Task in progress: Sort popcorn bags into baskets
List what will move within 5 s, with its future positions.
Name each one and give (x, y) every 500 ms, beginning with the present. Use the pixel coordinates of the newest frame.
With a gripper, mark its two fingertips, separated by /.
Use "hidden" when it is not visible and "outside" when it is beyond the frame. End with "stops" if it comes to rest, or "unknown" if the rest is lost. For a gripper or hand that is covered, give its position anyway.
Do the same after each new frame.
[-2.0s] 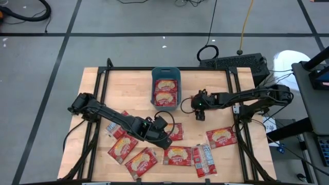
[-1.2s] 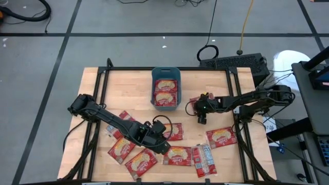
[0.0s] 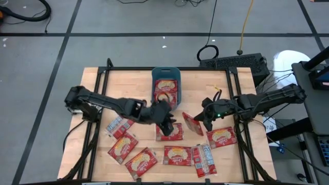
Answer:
red popcorn bag: (192, 124) (190, 122) (190, 119) (189, 113) (189, 110) (180, 102) (170, 90) (167, 76) (168, 71) (168, 74) (169, 77)
robot's left gripper: (174, 116)/(176, 120) (177, 107)/(180, 118) (183, 98)/(185, 109) (186, 108)/(186, 116) (187, 109)/(187, 110) (178, 98)/(178, 99) (163, 89)/(163, 90) (165, 74)/(165, 75) (167, 74)/(167, 75) (171, 81)/(171, 81) (172, 78)/(171, 81)
robot's right gripper: (194, 119)/(194, 119) (193, 118)/(193, 118) (193, 114)/(193, 114) (192, 110)/(192, 110) (190, 104)/(190, 103) (193, 82)/(193, 76) (173, 95)/(175, 88) (178, 87)/(181, 78) (179, 86)/(183, 76) (177, 91)/(182, 81) (176, 84)/(178, 81)

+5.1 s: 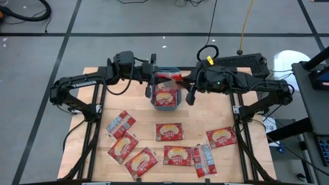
red popcorn bag: (169, 77) (169, 77) (169, 77) (168, 59) (165, 61) (165, 62) (167, 60) (169, 57) (168, 56) (164, 55) (160, 61)
robot's left gripper: (172, 78)/(171, 81) (168, 68)/(168, 75) (139, 66)/(143, 72) (138, 68)/(142, 70) (143, 63)/(149, 62) (138, 62)/(142, 60) (147, 71)/(154, 68) (159, 64)/(163, 61) (159, 57)/(159, 57) (156, 56)/(156, 56) (151, 62)/(151, 61)
robot's right gripper: (176, 82)/(177, 81) (179, 77)/(180, 76) (174, 78)/(174, 77) (169, 65)/(169, 64) (168, 62)/(169, 61) (166, 66)/(167, 65) (167, 64)/(167, 63) (168, 62)/(168, 61) (166, 64)/(167, 60) (161, 81)/(164, 74) (177, 83)/(182, 77)

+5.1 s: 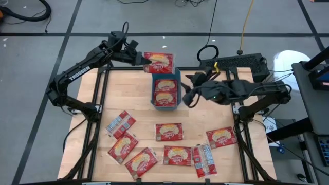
red popcorn bag: (159, 63) (162, 69) (161, 78) (161, 79) (163, 79) (163, 79) (164, 79) (165, 80) (166, 81) stops
robot's left gripper: (151, 63)/(151, 63) (155, 69)/(156, 69) (153, 78)/(154, 78) (154, 79)/(154, 79) (157, 77)/(157, 77) (159, 80)/(159, 80) (159, 82)/(159, 82) (159, 77)/(159, 77) (161, 82)/(162, 82) (160, 82)/(161, 82) (157, 78)/(161, 78)

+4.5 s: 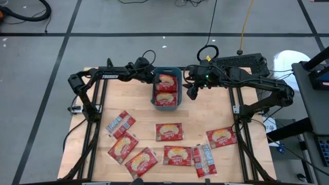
robot's left gripper: (160, 82)/(161, 82) (157, 78)/(161, 78) (156, 76)/(160, 78) (159, 78)/(159, 78) (146, 78)/(146, 79) (143, 93)/(143, 93) (143, 92)/(143, 92) (143, 91)/(143, 91) (143, 92)/(143, 92) (141, 93)/(142, 93) (141, 96)/(142, 97)
robot's right gripper: (183, 85)/(186, 80) (183, 85)/(186, 79) (183, 85)/(186, 79) (176, 76)/(179, 72) (158, 68)/(159, 67) (157, 81)/(157, 80) (160, 87)/(160, 87) (163, 87)/(163, 87) (162, 81)/(162, 81) (167, 88)/(167, 88) (173, 99)/(173, 99)

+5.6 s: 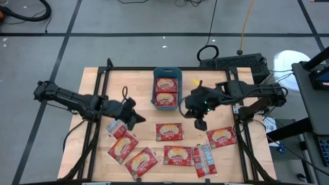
red popcorn bag: (169, 132) (169, 132) (169, 132) (169, 132) (173, 133) (174, 133) (174, 132) (176, 132) (177, 133) (179, 133) (180, 135)
robot's left gripper: (146, 120)/(146, 121) (149, 140)/(151, 142) (153, 142)/(159, 144) (152, 133)/(158, 136) (157, 136)/(163, 138) (160, 138)/(162, 138) (162, 135)/(162, 135) (166, 135)/(166, 135) (173, 135)/(173, 135) (173, 136)/(173, 136) (172, 134)/(172, 134)
robot's right gripper: (185, 116)/(185, 116) (194, 134)/(194, 134) (203, 135)/(203, 135) (204, 136)/(204, 136) (203, 134)/(203, 134) (202, 132)/(202, 132) (201, 131)/(201, 131) (195, 128)/(196, 125) (185, 128)/(184, 120) (180, 128)/(177, 122) (182, 134)/(180, 131)

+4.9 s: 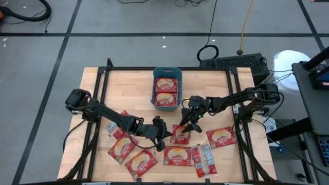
red popcorn bag: (180, 135) (182, 137) (186, 136) (192, 134) (192, 129) (191, 125) (189, 122) (187, 121) (185, 119) (183, 117) (181, 115)
robot's left gripper: (172, 135)/(172, 135) (171, 133)/(172, 133) (170, 128)/(173, 134) (168, 114)/(171, 119) (169, 112)/(172, 116) (173, 105)/(174, 109) (175, 102)/(176, 107) (175, 100)/(176, 106) (173, 101)/(174, 107) (172, 102)/(172, 108) (173, 108)/(173, 113)
robot's right gripper: (181, 133)/(179, 128) (181, 134)/(181, 134) (184, 132)/(184, 132) (192, 130)/(192, 130) (191, 126)/(191, 126) (190, 121)/(190, 121) (189, 118)/(189, 118) (185, 116)/(185, 116) (185, 112)/(185, 112) (180, 110)/(180, 110) (179, 109)/(179, 109)

